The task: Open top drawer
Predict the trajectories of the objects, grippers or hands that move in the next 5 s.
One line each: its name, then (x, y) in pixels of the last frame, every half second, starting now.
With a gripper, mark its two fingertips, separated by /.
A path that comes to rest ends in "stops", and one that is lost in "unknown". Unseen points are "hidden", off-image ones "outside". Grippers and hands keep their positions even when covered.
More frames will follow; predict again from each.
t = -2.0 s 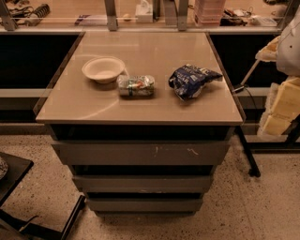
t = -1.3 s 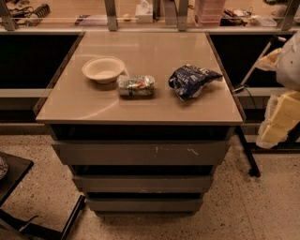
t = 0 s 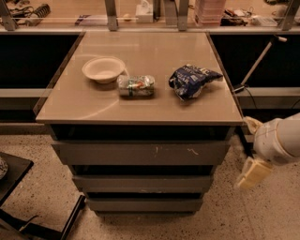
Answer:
robot gripper with yellow fingers: (244, 119)/(238, 187) (242, 129)/(234, 207) (238, 130)/(227, 213) (233, 146)/(224, 217) (230, 153)/(222, 219) (219, 153)/(212, 218) (190, 148)/(188, 213) (187, 142)/(184, 205) (185, 136)/(180, 197) (187, 133)/(179, 190) (189, 130)/(178, 182)

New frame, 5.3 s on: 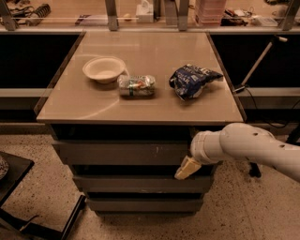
grey top drawer: (141, 147) (141, 147) (141, 148) (140, 149) (140, 152) (140, 153) (140, 155) (140, 156) (140, 159) (140, 160) (140, 162)
robot gripper with yellow fingers: (190, 127)/(177, 177) (184, 129)/(172, 176) (182, 129)/(172, 170) (178, 139)/(172, 165) (177, 145)/(172, 166) (176, 147)/(172, 168) (178, 151)/(172, 171) (177, 155)/(172, 174) (178, 161)/(175, 181) (179, 162)/(175, 182) (180, 166)/(176, 186)

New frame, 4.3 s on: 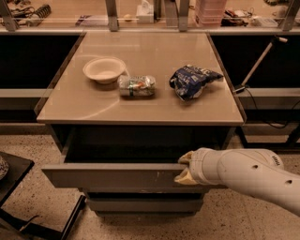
grey top drawer: (140, 159) (140, 161) (139, 165) (139, 167) (139, 169) (139, 171) (139, 172) (139, 173) stops
robot gripper with yellow fingers: (179, 161)/(175, 180) (180, 165)/(176, 185) (180, 171)/(177, 192) (182, 173)/(177, 196) (183, 176)/(178, 200) (184, 179)/(178, 204) (184, 182)/(178, 207) (184, 184)/(178, 209) (184, 186)/(178, 211) stops

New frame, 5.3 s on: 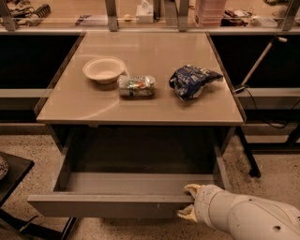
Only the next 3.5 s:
robot gripper with yellow fingers: (185, 188)/(178, 214) (184, 189)/(177, 215) (185, 190)/(178, 216) (185, 191)/(178, 217) (185, 192)/(178, 218) (186, 191)/(178, 218) (187, 186)/(178, 217) (195, 173)/(176, 233)

